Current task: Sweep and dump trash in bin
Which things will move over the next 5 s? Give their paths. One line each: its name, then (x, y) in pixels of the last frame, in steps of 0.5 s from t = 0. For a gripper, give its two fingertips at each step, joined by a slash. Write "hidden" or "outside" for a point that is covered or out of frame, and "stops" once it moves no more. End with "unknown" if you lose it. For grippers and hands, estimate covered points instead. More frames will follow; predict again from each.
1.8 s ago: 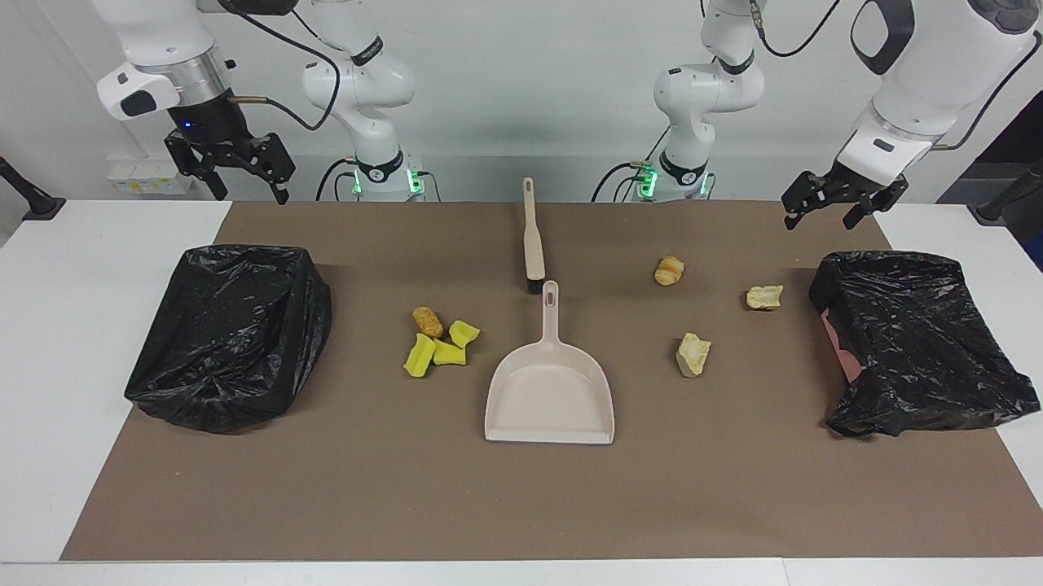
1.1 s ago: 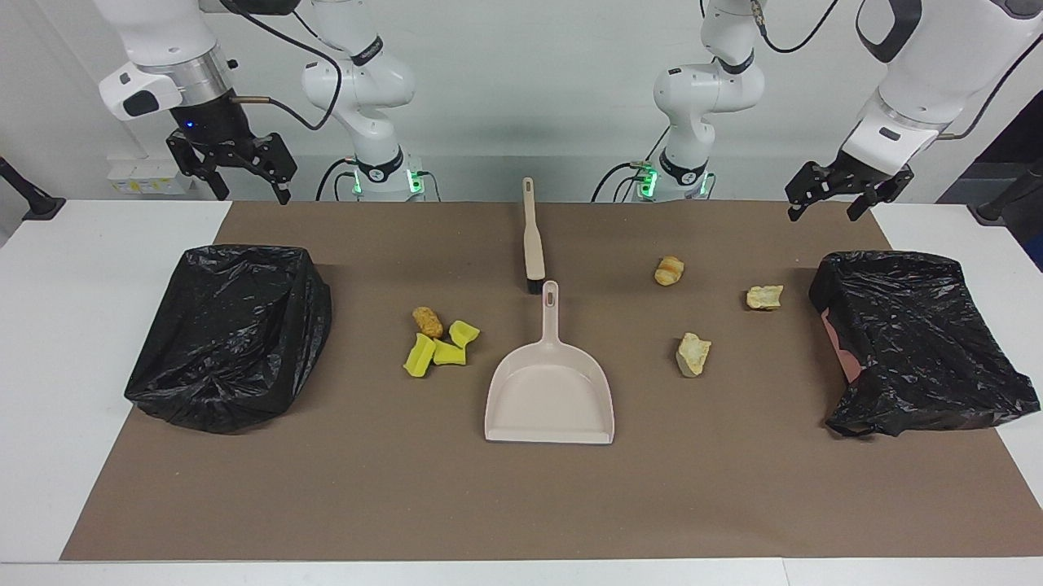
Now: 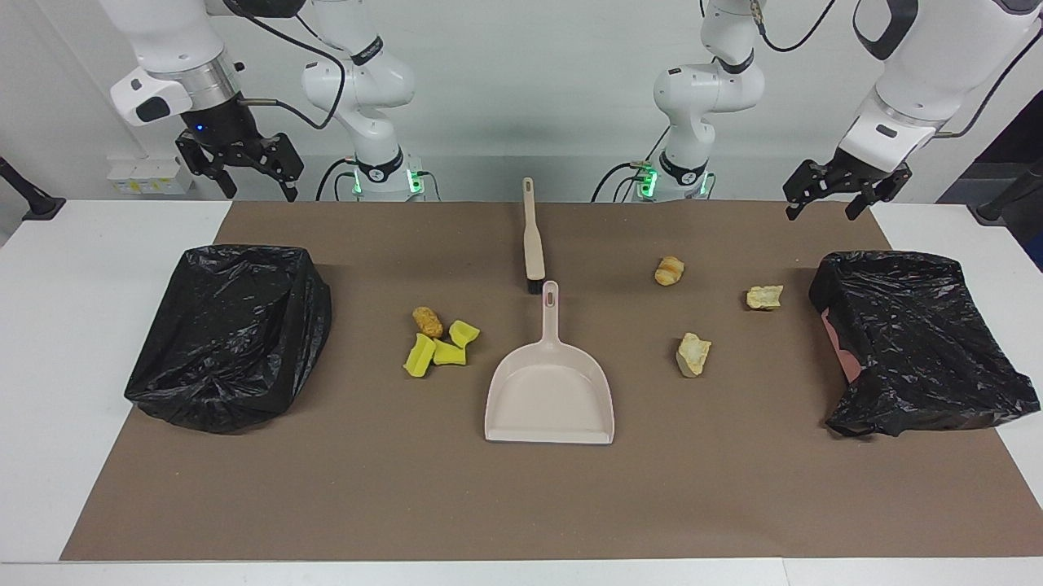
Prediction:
beige hand brush: (533, 239) (533, 239) (533, 239) (533, 239) (533, 239) (533, 239) (533, 239) (533, 239) (538, 245) (590, 249) (673, 271)
robot's left gripper: (794, 216)/(850, 215) (792, 216)/(847, 215) (786, 213)/(840, 212) (725, 227)/(777, 232) (630, 222)/(676, 231) (552, 219)/(593, 228) (516, 219)/(554, 227) (514, 215)/(550, 222) (529, 223)/(540, 225) (582, 221)/(592, 220) (652, 253)/(663, 251)
robot's right gripper: (232, 195)/(291, 199) (232, 197)/(290, 200) (233, 197)/(292, 201) (233, 197)/(292, 201) (232, 197)/(290, 201) (232, 197)/(291, 201) (232, 198)/(290, 202) (231, 199)/(289, 203) (231, 199)/(289, 203) (231, 199)/(289, 203) (275, 204)/(332, 207)

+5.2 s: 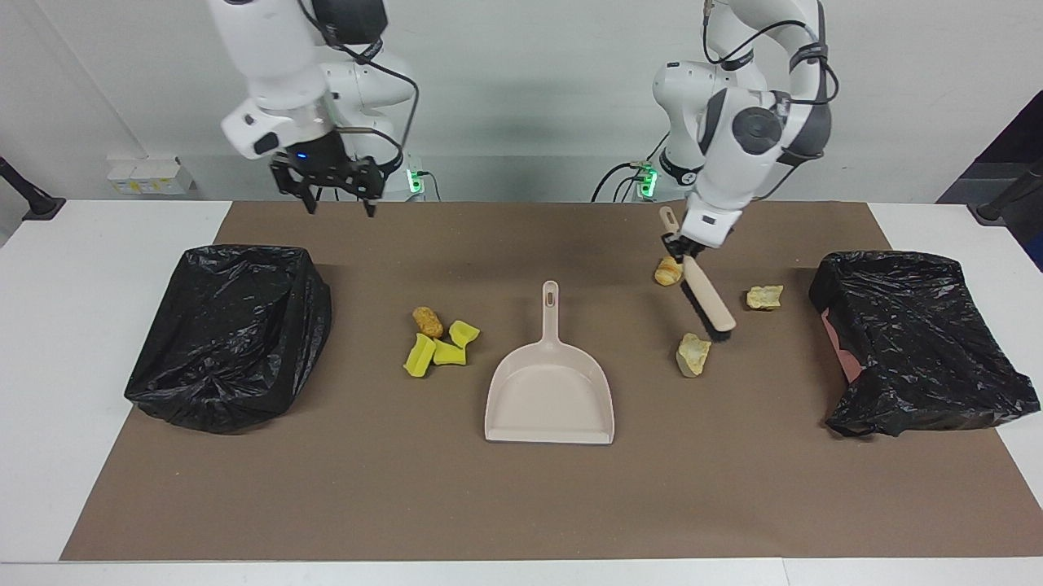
beige hand brush: (699, 278) (758, 280) (789, 270) (793, 267) (792, 267) (798, 261) (763, 278) (746, 292) (735, 308) (723, 322) (719, 326)
ridged pale yellow scrap: (764, 296) (764, 296) (764, 296) (764, 296) (764, 296) (764, 296) (745, 304) (729, 312) (714, 329) (699, 344) (693, 348)
large pale yellow scrap: (693, 353) (693, 353) (693, 353) (693, 353) (693, 353) (693, 353) (693, 353) (693, 353) (689, 358) (678, 366) (671, 370)
robot's left gripper: (675, 261)/(686, 258) (737, 267)/(747, 262) (761, 256)/(771, 251) (768, 252)/(777, 247) (767, 252)/(776, 247) (774, 247)/(784, 242) (744, 259)/(754, 256) (723, 275)/(733, 274) (719, 285)/(729, 284) (701, 306)/(712, 305) (700, 306)/(711, 306)
robot's right gripper: (309, 209)/(365, 213) (427, 256)/(477, 262) (504, 294)/(549, 300) (526, 308)/(569, 314) (528, 300)/(566, 306) (543, 306)/(550, 307) (540, 308)/(544, 308) (527, 306)/(553, 308) (523, 314)/(552, 316) (531, 317)/(546, 318) (507, 299)/(523, 295)

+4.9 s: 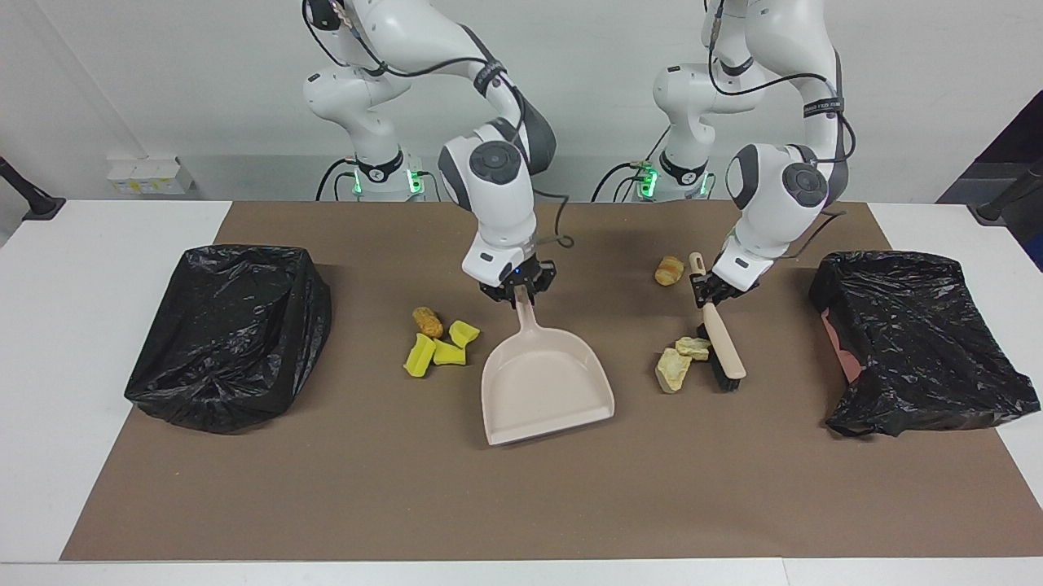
beige hand brush: (719, 326) (719, 326) (719, 326) (700, 326) (645, 313) (613, 295) (650, 325) (661, 349) (643, 324) (615, 290) (671, 278)
pale pink dustpan: (543, 370) (549, 317) (564, 298) (576, 301) stops
ridged pale yellow scrap: (693, 348) (693, 348) (693, 348) (675, 348) (621, 330) (579, 310) (577, 306) (577, 308) (576, 309) (566, 306) (568, 305)
large pale yellow scrap: (671, 370) (671, 370) (671, 370) (661, 375) (633, 377) (624, 378) (622, 380) (618, 377) (602, 357) (582, 343) (589, 339)
robot's left gripper: (700, 306)/(710, 306) (700, 306)/(711, 306) (700, 306)/(711, 306) (689, 305)/(700, 305) (642, 290)/(653, 293) (616, 259)/(626, 264) (656, 284)/(667, 289) (679, 330)/(690, 335) (662, 295)/(672, 302) (635, 260)/(644, 267) (681, 245)/(692, 249)
robot's right gripper: (513, 308)/(529, 305) (479, 274)/(489, 262) (496, 277)/(501, 264) (511, 279)/(516, 267) stops

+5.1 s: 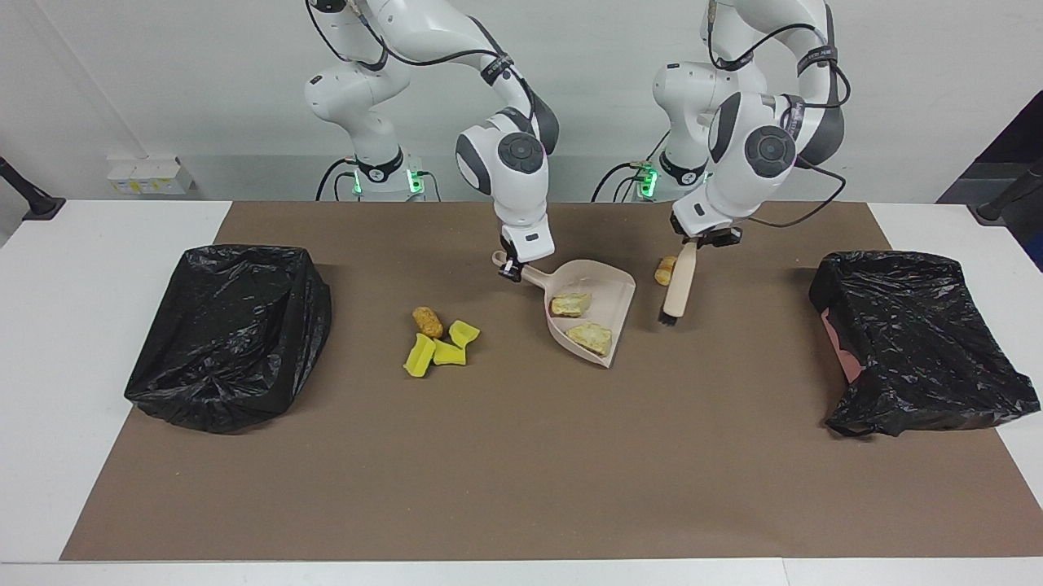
beige hand brush: (681, 277) (698, 262) (674, 264) (625, 279) (602, 288) (636, 297) (655, 298) (626, 283) (579, 262) (577, 251) (577, 251)
pale pink dustpan: (580, 304) (575, 301) (574, 301) (572, 301) (572, 301) (572, 301) (547, 305) (485, 312) (372, 308) (222, 290) (191, 277)
ridged pale yellow scrap: (569, 304) (564, 301) (564, 302) (563, 303) (567, 302) (582, 301) (561, 307) (497, 314) (386, 311) (238, 293) (214, 278)
large pale yellow scrap: (590, 339) (593, 330) (593, 331) (587, 330) (574, 323) (575, 324) (548, 328) (476, 336) (357, 335) (204, 314) (183, 300)
round golden scrap: (668, 270) (668, 270) (657, 275) (625, 284) (609, 279) (607, 280) (585, 287) (531, 294) (425, 290) (281, 278) (249, 260)
robot's left gripper: (685, 243)/(696, 247) (687, 235)/(698, 234) (658, 243)/(668, 241) (608, 260)/(618, 260) (576, 263)/(587, 264) (613, 275)/(623, 275) (649, 280)/(659, 279) (613, 263)/(624, 262) (565, 241)/(576, 240) (564, 242)/(591, 239) (629, 281)/(670, 277)
robot's right gripper: (512, 278)/(518, 267) (505, 285)/(508, 273) (505, 285)/(508, 273) (504, 285)/(507, 273) (504, 285)/(507, 273) (504, 285)/(507, 273) (488, 285)/(492, 272) (414, 278)/(422, 265) (286, 271)/(299, 257) (120, 246)/(136, 234) (73, 233)/(86, 219)

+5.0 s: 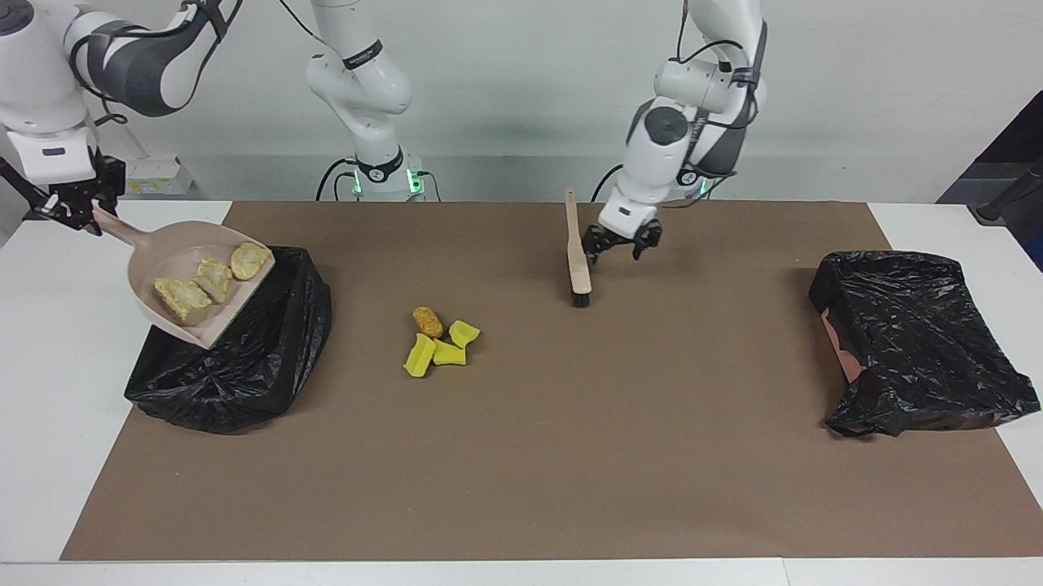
pale pink dustpan: (191, 277) (171, 271) (150, 259) (154, 237) (250, 250) (359, 290) (449, 331) (536, 378) (589, 399) stops
ridged pale yellow scrap: (214, 278) (222, 287) (242, 307) (248, 313) stops
large pale yellow scrap: (183, 300) (201, 302) (219, 300) stops
round golden scrap: (249, 260) (249, 263) (265, 275) (271, 278) hidden (271, 278) stops
robot's left gripper: (629, 281)/(670, 277) (709, 302)/(755, 303) (770, 280)/(822, 281) (783, 246)/(837, 247) (782, 238)/(836, 240) (780, 234)/(834, 236) (779, 234)/(834, 237) (778, 234)/(833, 236) (777, 233)/(832, 235) (777, 233)/(832, 235) (764, 246)/(819, 249)
robot's right gripper: (73, 233)/(86, 219) (67, 247)/(74, 231) (56, 248)/(57, 230) (55, 190)/(60, 173) (165, 201)/(174, 187) (290, 220)/(307, 212) (427, 262)/(445, 260) (521, 304)/(538, 303) (573, 327)/(589, 327) (566, 327)/(588, 326) (552, 270)/(595, 268)

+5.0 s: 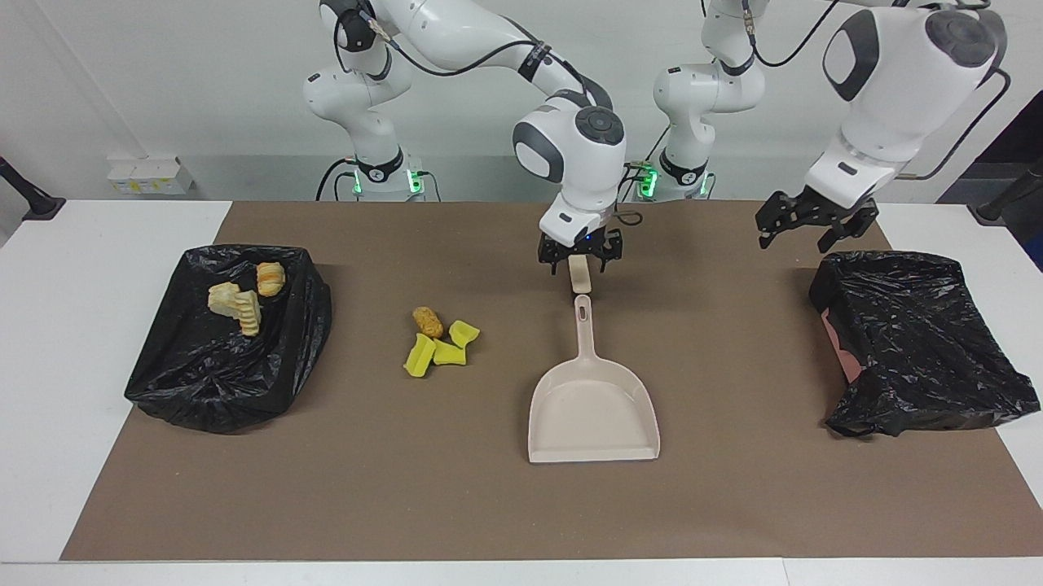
beige hand brush: (577, 251) (577, 251) (577, 251) (576, 251) (567, 255) (523, 267) (451, 289) (396, 316) (409, 317) (473, 304) (499, 300)
pale pink dustpan: (592, 399) (592, 399) (592, 399) (592, 399) (593, 400) (604, 407) (617, 402) (602, 358) (556, 329) (541, 320) (541, 321)
oval orange-brown scrap: (427, 321) (427, 321) (427, 321) (427, 321) (427, 321) (427, 321) (427, 321) (428, 321) (432, 321) (488, 299) (515, 296)
yellow sponge piece: (419, 355) (419, 355) (419, 355) (419, 355) (419, 355) (419, 355) (419, 355) (421, 355) (429, 355) (495, 338) (526, 330)
yellow sponge piece: (450, 353) (450, 353) (450, 353) (450, 353) (450, 353) (450, 353) (450, 353) (450, 353) (453, 353) (533, 329) (551, 327)
yellow sponge piece: (464, 334) (464, 334) (464, 334) (464, 334) (464, 334) (464, 334) (464, 334) (464, 334) (464, 334) (531, 308) (549, 304)
robot's left gripper: (764, 246)/(819, 249) (671, 295)/(722, 299) (596, 328)/(644, 330) (572, 332)/(616, 331) (577, 335)/(594, 335) (605, 344)/(620, 346) (657, 342)/(670, 351) (660, 308)/(669, 320) (616, 294)/(621, 306) (598, 288)/(602, 300) (598, 293)/(603, 304)
robot's right gripper: (552, 270)/(595, 268) (548, 225)/(587, 221) (542, 211)/(579, 206) (556, 216)/(567, 215) (550, 218)/(560, 217) (508, 219)/(519, 218) (434, 249)/(447, 250) (364, 273)/(377, 271) (383, 272)/(394, 270) (445, 261)/(456, 258) (473, 253)/(485, 250)

